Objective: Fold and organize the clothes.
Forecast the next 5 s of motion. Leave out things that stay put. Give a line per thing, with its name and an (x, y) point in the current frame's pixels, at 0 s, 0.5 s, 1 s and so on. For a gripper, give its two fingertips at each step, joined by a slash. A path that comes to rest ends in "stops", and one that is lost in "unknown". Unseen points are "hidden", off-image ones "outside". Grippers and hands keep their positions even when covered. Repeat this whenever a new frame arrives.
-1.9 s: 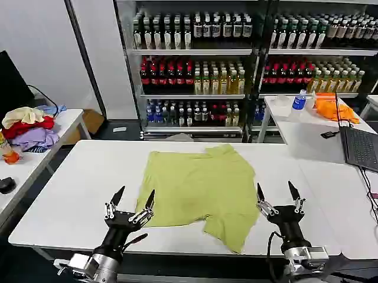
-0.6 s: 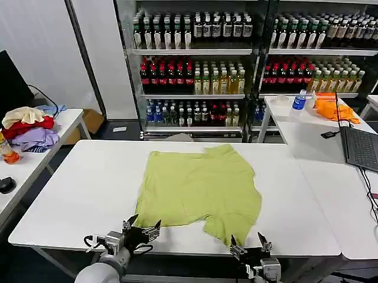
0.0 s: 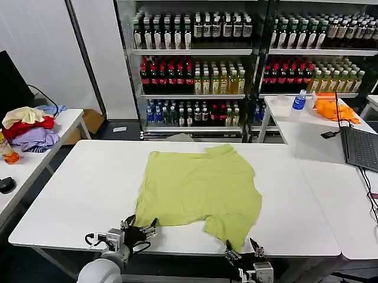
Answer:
light green T-shirt: (201, 192) (201, 190) (200, 192) (197, 191) (196, 186) stops
robot's left gripper: (145, 218)/(147, 218) (146, 221)/(147, 221) (145, 221)/(146, 221) (135, 212)/(136, 212) (135, 203)/(135, 203) (144, 194)/(145, 194) (142, 188)/(160, 189) (137, 187)/(156, 188) (134, 191)/(152, 192) (144, 194)/(145, 195) (143, 197)/(143, 197)
robot's right gripper: (238, 240)/(238, 240) (237, 241)/(237, 241) (242, 232)/(242, 232) (244, 220)/(244, 220) (239, 205)/(239, 205) (237, 185)/(237, 185) (224, 188)/(243, 182) (227, 189)/(247, 184) (238, 204)/(258, 200) (250, 210)/(250, 210) (251, 209)/(251, 209)

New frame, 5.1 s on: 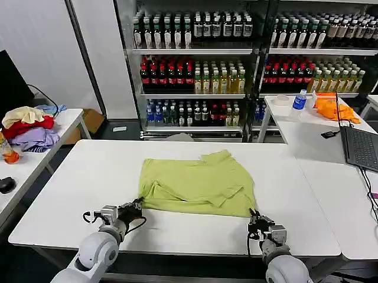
light green T-shirt: (198, 185) (198, 195) (197, 204) (198, 208) (199, 208) (198, 208) (198, 208) (198, 208) (197, 207) (197, 206) (199, 210)
robot's left gripper: (142, 197)/(143, 197) (140, 202)/(140, 202) (129, 217)/(148, 218) (122, 215)/(143, 218) (122, 195)/(142, 197) (131, 178)/(149, 178) (136, 176)/(153, 176) (147, 177)/(148, 177) (147, 178)/(147, 178) (144, 175)/(145, 175) (142, 175)/(143, 175)
robot's right gripper: (252, 209)/(252, 209) (256, 214)/(256, 214) (254, 229)/(263, 228) (255, 222)/(278, 218) (244, 186)/(264, 184) (230, 167)/(248, 165) (221, 164)/(237, 162) (228, 168)/(228, 168) (228, 168)/(228, 168) (230, 162)/(230, 162) (238, 163)/(238, 163)

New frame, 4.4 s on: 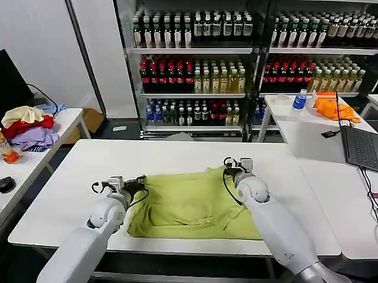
light green T-shirt: (197, 206) (198, 209) (200, 213) (201, 216) (202, 217) (203, 219) (203, 219) (203, 219) (183, 216) (160, 211) (170, 209)
robot's left gripper: (144, 175)/(145, 175) (143, 174)/(143, 174) (142, 183)/(142, 183) (143, 199)/(148, 199) (135, 199)/(154, 202) (138, 201)/(157, 202) (150, 206)/(151, 206) (150, 209)/(151, 209) (128, 204)/(128, 204) (101, 191)/(102, 191) (133, 181)/(133, 181)
robot's right gripper: (229, 163)/(229, 163) (236, 161)/(236, 161) (247, 177)/(247, 177) (254, 195)/(254, 195) (241, 201)/(262, 198) (245, 205)/(266, 203) (246, 208)/(268, 206) stops

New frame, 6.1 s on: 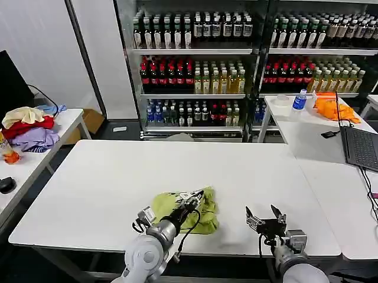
light green T-shirt: (186, 212) (186, 212) (187, 212) (188, 212) (180, 210) (140, 198) (99, 185) (90, 181) (121, 186) (145, 189) (165, 188)
robot's left gripper: (191, 196)/(204, 189) (169, 198)/(183, 191) (145, 209)/(161, 202) (159, 206)/(163, 203) (162, 205)/(163, 204) (155, 195)/(156, 195) (99, 178)/(100, 178) (79, 163)/(79, 163) (125, 178)/(126, 178) (167, 177)/(167, 177) (194, 167)/(212, 170)
robot's right gripper: (248, 207)/(269, 205) (247, 205)/(268, 204) (247, 205)/(268, 204) (249, 206)/(270, 204) (250, 206)/(271, 204) (252, 206)/(274, 204) (250, 202)/(272, 200) (253, 201)/(275, 200) (257, 203)/(280, 203) (261, 202)/(284, 202) (260, 200)/(283, 199)

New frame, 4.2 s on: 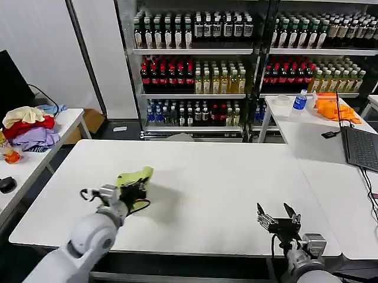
light green T-shirt: (133, 189) (153, 188) (173, 188) (177, 188) (177, 187) (182, 185) (197, 179) (208, 175) stops
robot's left gripper: (141, 177)/(142, 178) (175, 174)/(193, 178) (197, 162)/(215, 163) (159, 161)/(177, 159) (134, 169)/(152, 166) (131, 172)/(149, 168) (131, 173)/(150, 170) (133, 173)/(151, 170) (134, 171)/(153, 169) (135, 172)/(155, 171) (136, 174)/(156, 173)
robot's right gripper: (258, 204)/(281, 203) (262, 202)/(284, 202) (256, 197)/(277, 196) (224, 180)/(242, 181) (205, 175)/(205, 175) (200, 174)/(200, 174) (217, 164)/(217, 164) (225, 154)/(241, 154) (241, 157)/(260, 155) (256, 174)/(277, 171) (261, 179)/(283, 176)

